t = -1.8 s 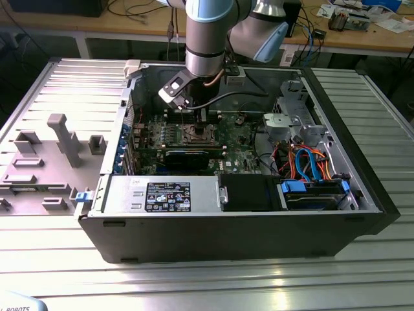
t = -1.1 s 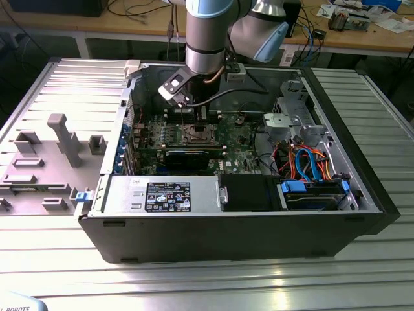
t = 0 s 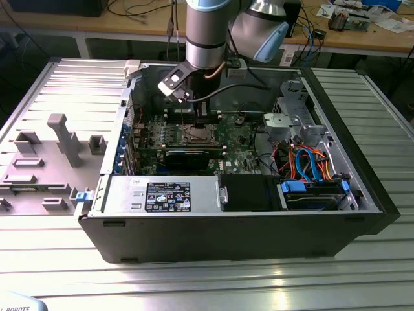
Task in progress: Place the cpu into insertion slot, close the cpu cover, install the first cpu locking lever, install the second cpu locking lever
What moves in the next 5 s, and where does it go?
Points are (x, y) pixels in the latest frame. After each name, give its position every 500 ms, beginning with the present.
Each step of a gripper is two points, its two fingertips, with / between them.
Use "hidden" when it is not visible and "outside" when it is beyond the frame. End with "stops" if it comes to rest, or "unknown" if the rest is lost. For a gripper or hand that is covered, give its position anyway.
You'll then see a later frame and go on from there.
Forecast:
gripper: (199, 127)/(199, 127) (200, 126)/(200, 125) (200, 124)/(200, 124) (200, 122)/(200, 122) (200, 120)/(200, 120) stops

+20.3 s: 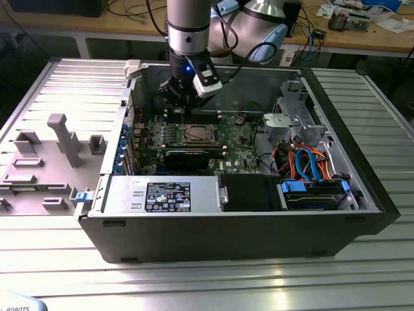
gripper: (188, 119)/(188, 119) (186, 119)/(186, 119) (184, 119)/(183, 119) (182, 119)/(182, 119) (182, 119)/(182, 119) (182, 119)/(181, 119) (179, 119)/(179, 119) (177, 119)/(176, 119) (177, 118)/(176, 118) (177, 116)/(176, 116) (177, 113)/(176, 113)

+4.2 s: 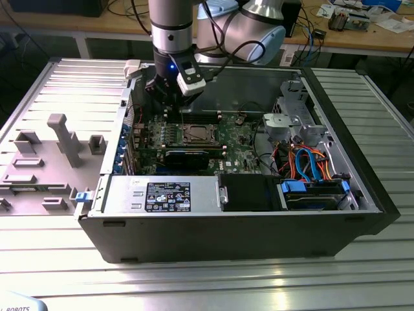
thin metal CPU locking lever: (182, 115) (182, 115) (182, 115) (182, 115) (182, 115) (183, 115) (184, 115) (190, 116) (195, 118) stops
gripper: (177, 117)/(176, 117) (177, 115)/(176, 115) (177, 113)/(176, 113) (177, 112)/(176, 112) (177, 111)/(177, 111) (179, 111)/(178, 111) (181, 111)/(180, 111) stops

